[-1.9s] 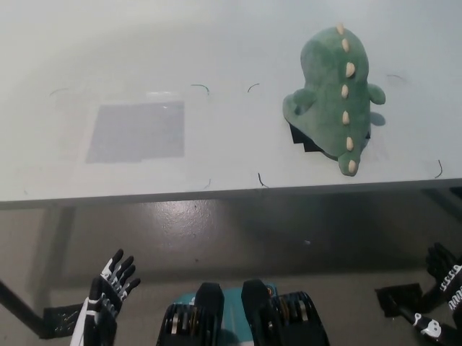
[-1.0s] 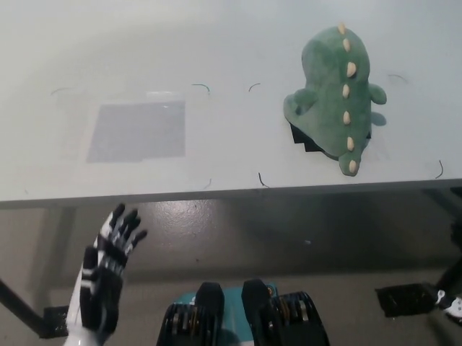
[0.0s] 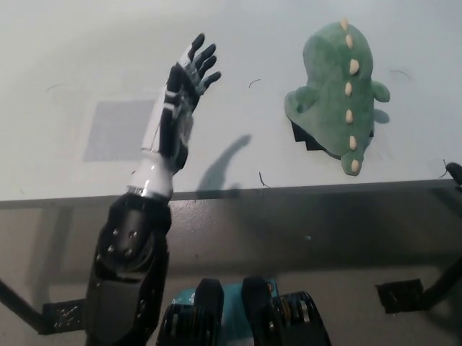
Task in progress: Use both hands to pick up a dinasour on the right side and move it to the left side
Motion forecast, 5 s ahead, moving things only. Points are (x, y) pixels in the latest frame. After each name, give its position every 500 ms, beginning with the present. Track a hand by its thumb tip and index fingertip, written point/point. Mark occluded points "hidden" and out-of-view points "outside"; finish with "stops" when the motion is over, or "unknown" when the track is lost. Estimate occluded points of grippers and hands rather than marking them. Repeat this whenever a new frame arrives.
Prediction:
green plush dinosaur: (337, 96) (337, 96) (337, 96) (337, 96) (337, 96) (335, 94) (333, 95) (331, 97) (329, 100) (328, 101) (315, 103)
left robot hand: (176, 67)/(201, 35) (229, 5)/(240, 0) (260, 0)/(266, 1) (279, 3)/(278, 11) (284, 17)/(279, 40) (274, 53)/(272, 74) (277, 66)/(274, 86) (286, 69)/(284, 91) (292, 71)/(290, 95) (292, 72)/(291, 97) (279, 77)/(280, 100)
right robot hand: (448, 167)/(461, 123) (425, 104)/(461, 43) (411, 79)/(461, 15) (384, 71)/(430, 17) (368, 79)/(408, 39) (356, 89)/(391, 61) (351, 99)/(383, 76) (335, 110)/(372, 91) (321, 122)/(363, 101) (313, 131)/(358, 105) (295, 136)/(344, 107)

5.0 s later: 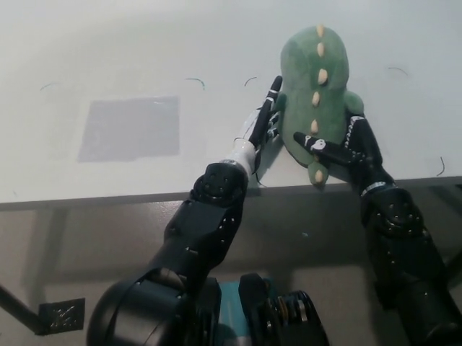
green plush dinosaur: (315, 103) (295, 109) (253, 118) (203, 136) (175, 138) (155, 130) (144, 124) (135, 120) (134, 118) (138, 113) (151, 110)
left robot hand: (279, 77)/(280, 100) (255, 89)/(261, 107) (209, 102)/(218, 117) (149, 128)/(167, 120) (116, 131)/(138, 123) (91, 118)/(115, 123) (77, 107)/(102, 121) (69, 101)/(94, 117) (69, 98)/(93, 117) (72, 96)/(96, 115) (68, 97)/(97, 107)
right robot hand: (295, 136)/(344, 107) (272, 143)/(324, 112) (237, 154)/(284, 123) (193, 182)/(234, 135) (170, 184)/(207, 134) (151, 177)/(187, 127) (140, 173)/(175, 121) (132, 169)/(167, 117) (132, 164)/(166, 115) (143, 153)/(171, 105) (163, 141)/(188, 90)

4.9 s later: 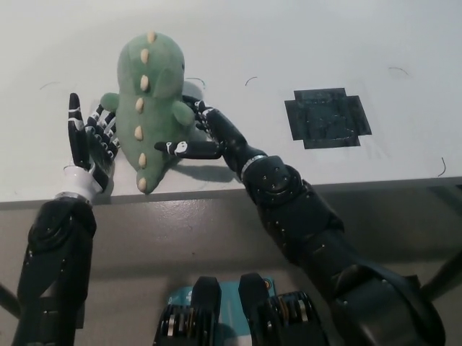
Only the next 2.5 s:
green plush dinosaur: (150, 110) (153, 110) (153, 110) (155, 112) (157, 112) (160, 112)
left robot hand: (74, 94)/(102, 107) (44, 105)/(76, 108) (35, 110)/(68, 105) (42, 146)/(74, 131) (59, 180)/(92, 161) (69, 203)/(100, 182)
right robot hand: (156, 146)/(182, 97) (190, 124)/(212, 63) (203, 125)/(225, 53) (273, 148)/(302, 78) (354, 190)/(385, 119) (387, 228)/(419, 152)

